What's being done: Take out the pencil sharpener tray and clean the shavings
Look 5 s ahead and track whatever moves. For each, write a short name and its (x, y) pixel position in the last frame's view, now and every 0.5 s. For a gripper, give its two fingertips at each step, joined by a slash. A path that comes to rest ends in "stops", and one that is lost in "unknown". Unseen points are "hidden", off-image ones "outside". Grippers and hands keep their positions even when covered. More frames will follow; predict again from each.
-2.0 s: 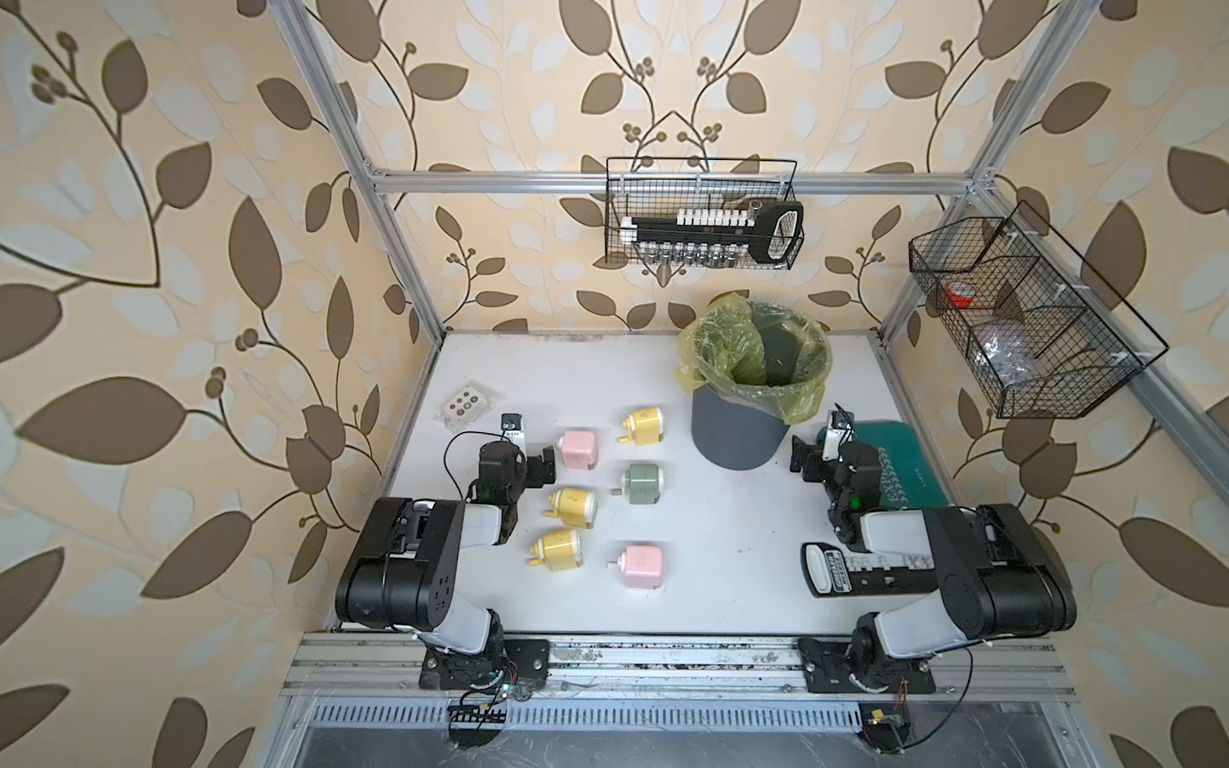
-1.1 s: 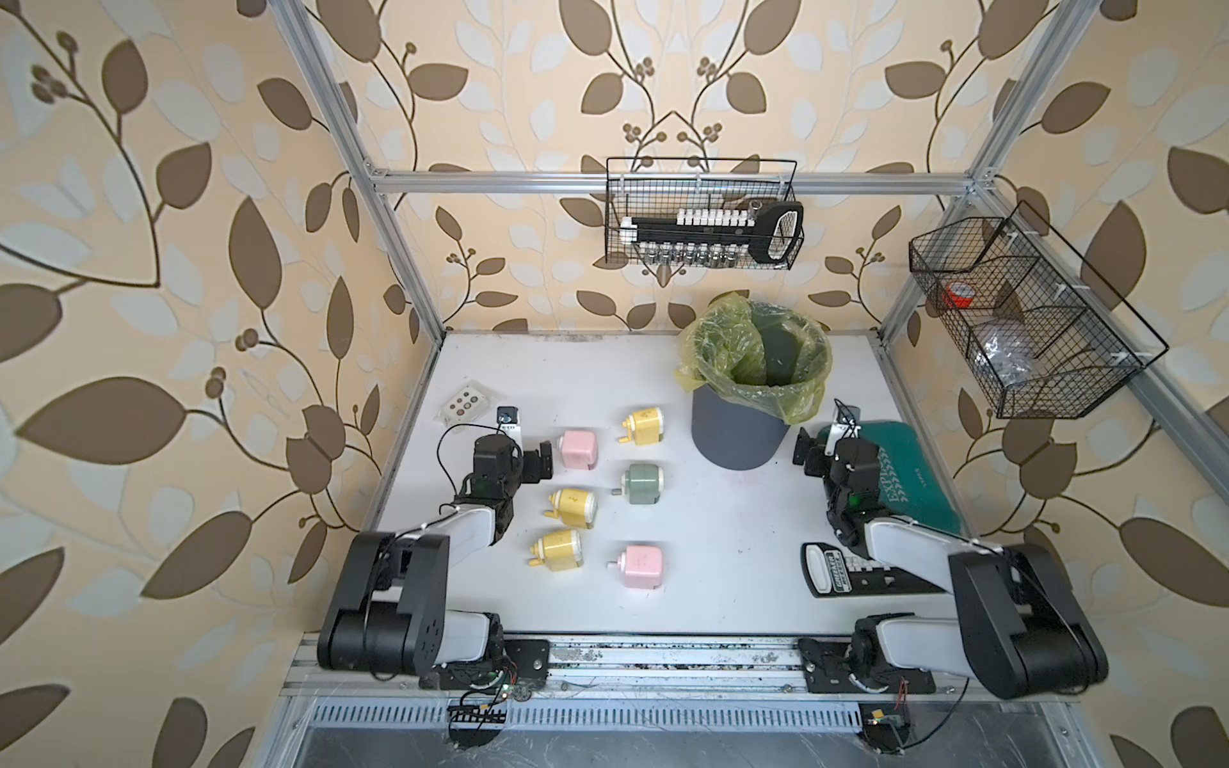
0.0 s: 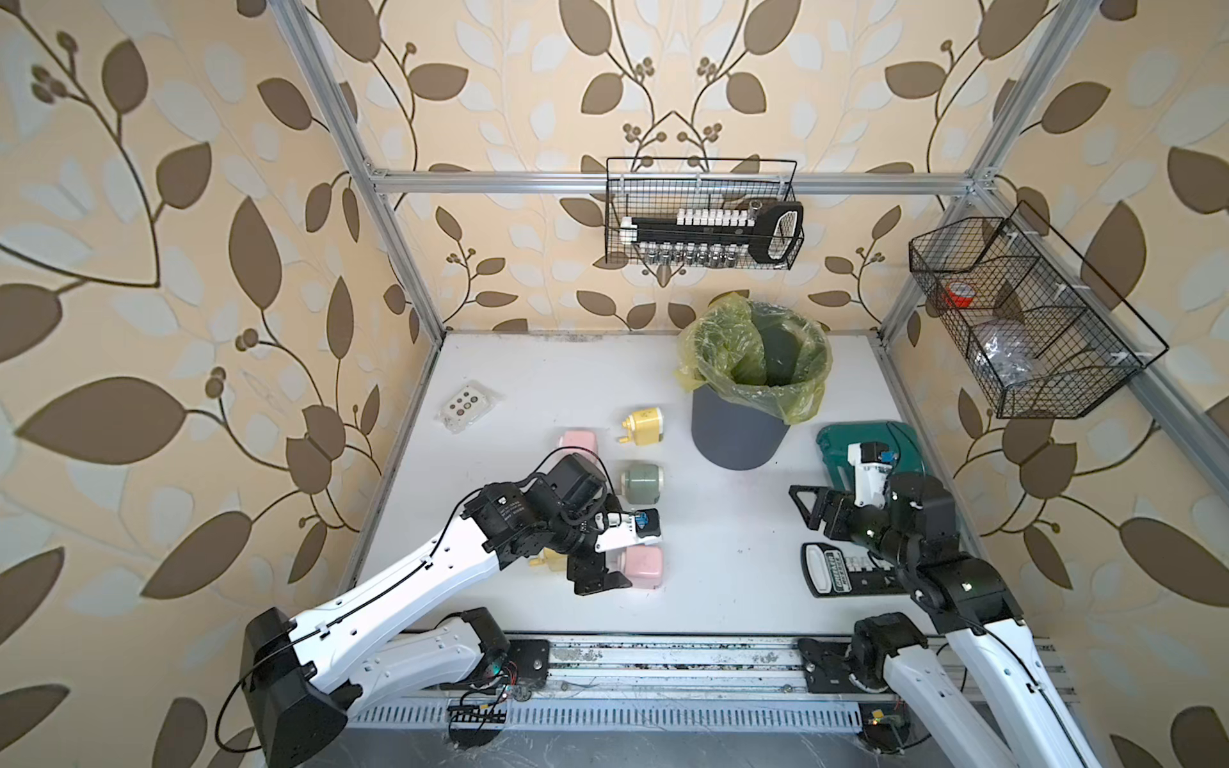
pink pencil sharpener: (641, 566) (641, 566) (641, 566) (641, 566) (643, 566) (645, 565) (641, 559) (632, 565) (634, 568) (632, 560) (632, 520)
translucent pink shavings tray: hidden hidden hidden hidden hidden hidden hidden (644, 570) (647, 574) (645, 566) (648, 525)
left gripper: (632, 584)/(636, 545) (636, 586)/(639, 547) (641, 586)/(643, 547) (648, 584)/(649, 549) (648, 583)/(650, 549) (649, 582)/(651, 549) (644, 577)/(646, 544) (632, 584)/(636, 547) (636, 589)/(639, 551) (638, 581)/(639, 542) (638, 541)/(640, 503)
right gripper: (789, 490)/(818, 488) (780, 501)/(806, 497) (778, 505)/(805, 503) (780, 505)/(806, 503) (783, 501)/(810, 500) (788, 495)/(815, 497) (756, 497)/(793, 469) (693, 556)/(709, 502) (666, 577)/(683, 517) (661, 580)/(671, 525) (670, 535)/(681, 479)

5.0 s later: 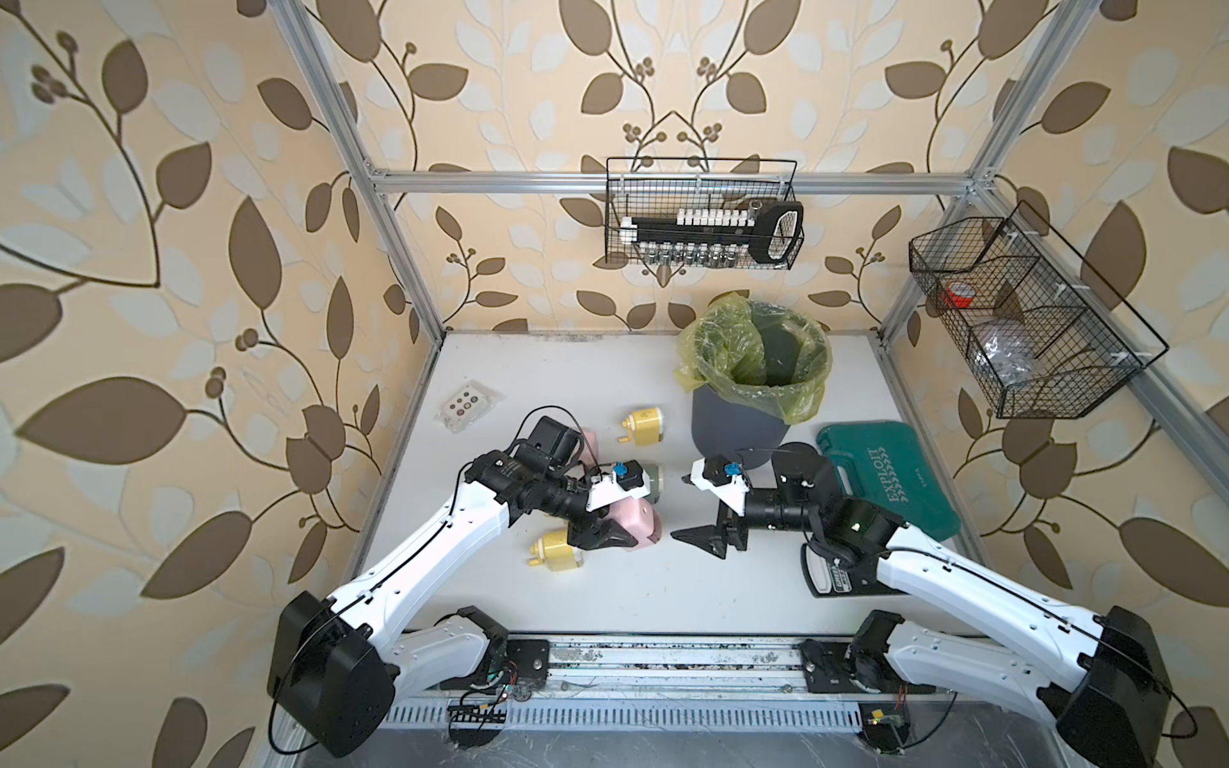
right gripper: (670, 534)/(682, 478) (666, 545)/(674, 488) (658, 545)/(667, 496) (653, 545)/(664, 501) (655, 543)/(663, 505) (657, 545)/(664, 509) (657, 545)/(664, 509) (657, 547)/(664, 511) (664, 551)/(670, 515) stops

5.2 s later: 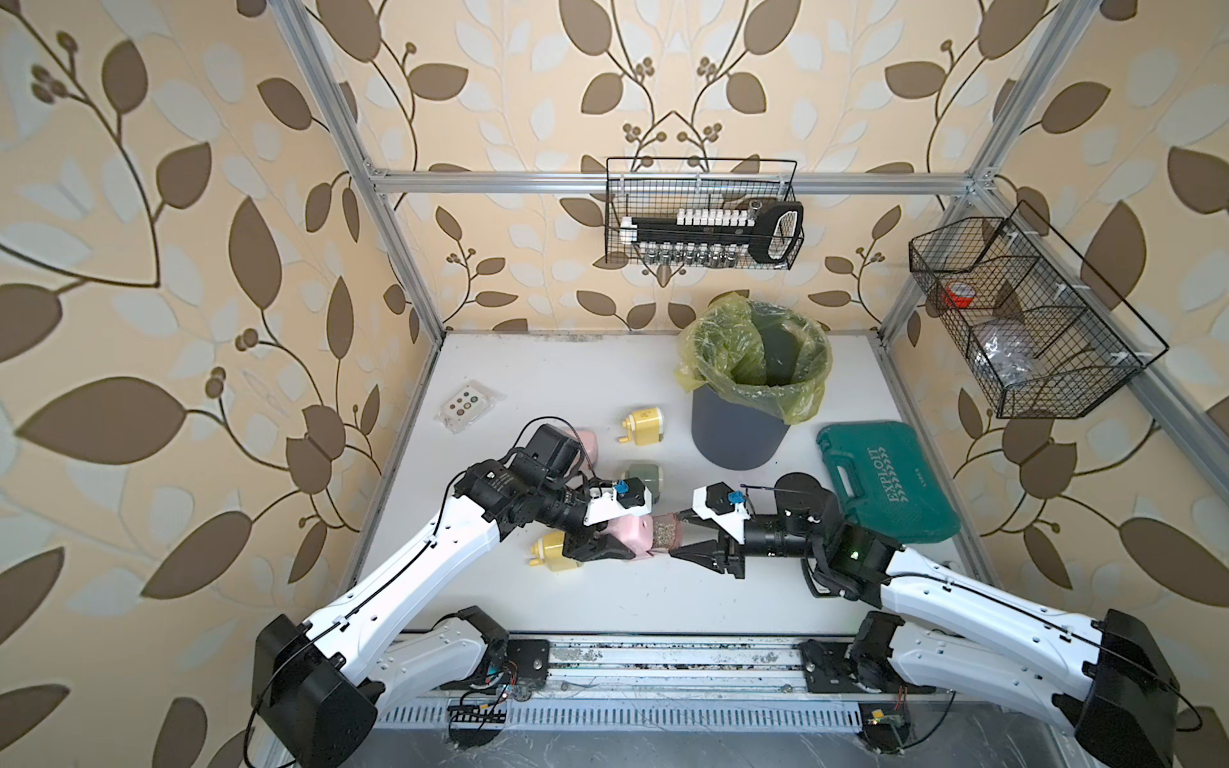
translucent pink shavings tray: (663, 532) (664, 529) (667, 524) (672, 512) (678, 501) (706, 432) (757, 355) (772, 343) stops
right gripper: (670, 551)/(678, 515) (670, 549)/(678, 512) (672, 543)/(681, 508) (677, 533)/(690, 500) (682, 522)/(699, 492) (704, 454)/(729, 422) (753, 370)/(780, 352) (775, 359)/(789, 336) (789, 367)/(787, 334) stops

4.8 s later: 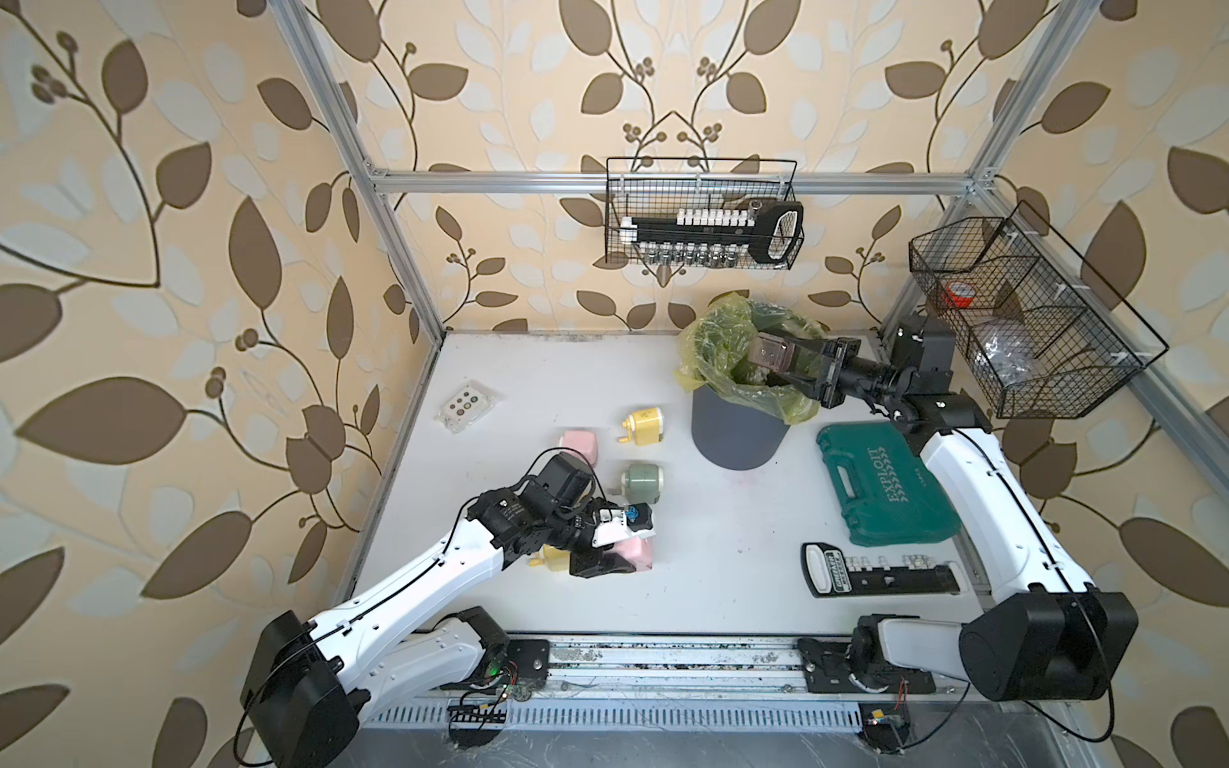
translucent pink shavings tray: (772, 353) (770, 349) (765, 354) (776, 351) (775, 371) (734, 478) (729, 494) (722, 507) stops
right gripper: (787, 376)/(789, 338) (785, 372)/(789, 336) (779, 376)/(784, 339) (787, 371)/(793, 337) (782, 385)/(796, 368) (730, 492)/(759, 476) (721, 507)/(749, 493) (711, 519)/(739, 507) (696, 520)/(727, 505) (699, 513)/(743, 503) (717, 509)/(765, 502)

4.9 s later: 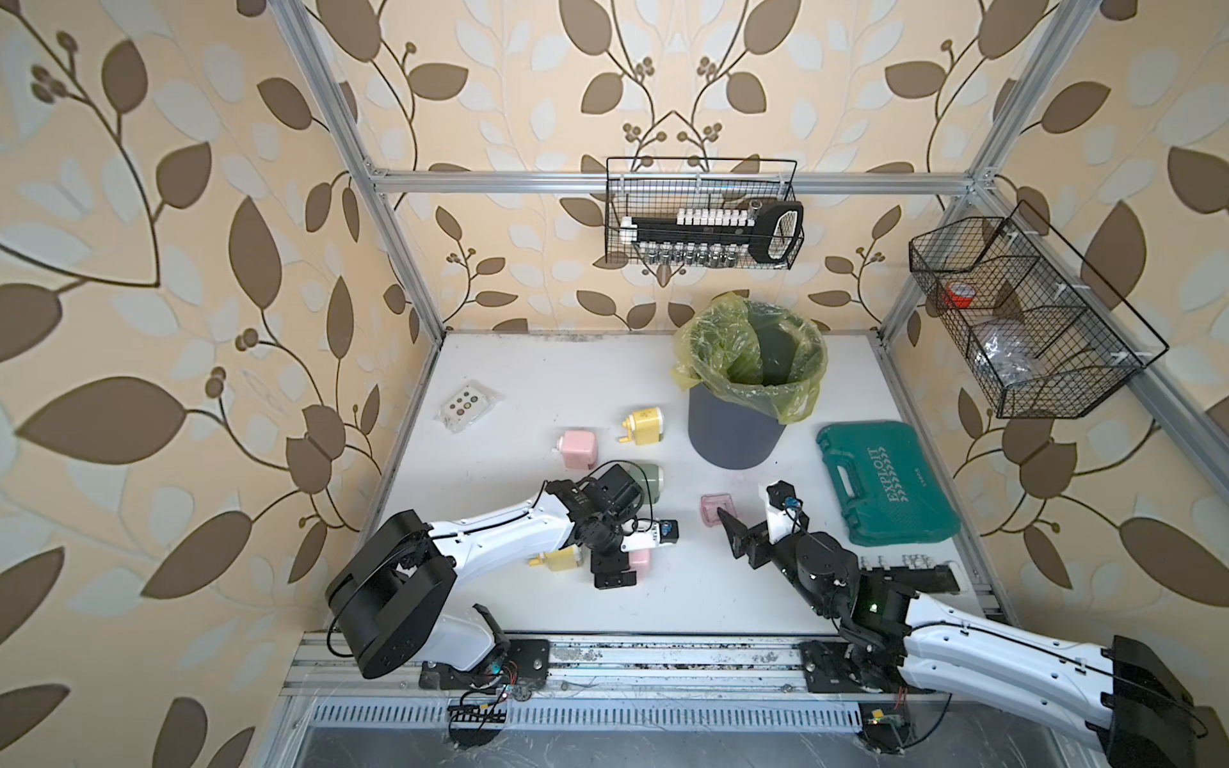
green pencil sharpener: (641, 482) (641, 482) (641, 482) (641, 482) (641, 482) (643, 486) (638, 491) (632, 495) (635, 507) (639, 516) (640, 518)
left gripper: (638, 582)/(638, 538) (638, 570)/(636, 529) (636, 539)/(634, 501) (639, 498)/(637, 461) (649, 492)/(648, 457) (651, 501)/(651, 468) (645, 506)/(646, 473) (639, 511)/(641, 478) (641, 524)/(644, 490) (644, 535)/(648, 499) (646, 537)/(650, 500)
right gripper: (716, 509)/(764, 501) (721, 511)/(767, 504) (725, 510)/(770, 502) (729, 505)/(777, 498) (734, 506)/(782, 500) (734, 511)/(782, 501) (717, 518)/(761, 499) (701, 526)/(741, 497) (678, 540)/(711, 500) (657, 549)/(682, 504) (652, 547)/(673, 504)

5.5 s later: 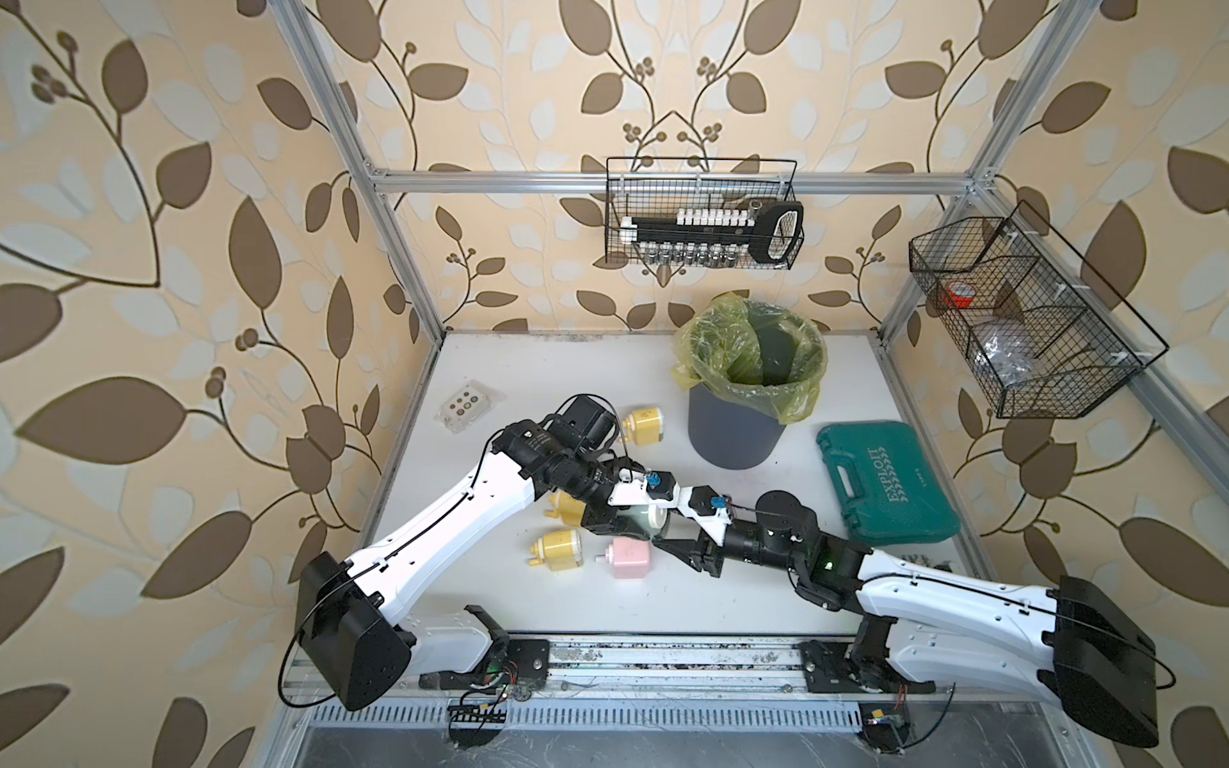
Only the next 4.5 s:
translucent grey shavings tray: hidden hidden hidden hidden (663, 532) (668, 538) (675, 538) (684, 530) (768, 357) (783, 344)
right gripper: (651, 541)/(670, 503) (651, 545)/(672, 505) (651, 545)/(672, 505) (651, 547)/(672, 507) (661, 551)/(676, 513) (668, 557)/(684, 518) (678, 558)/(692, 522) (688, 551)/(703, 516) (762, 359)/(789, 348) (775, 346)/(804, 332)

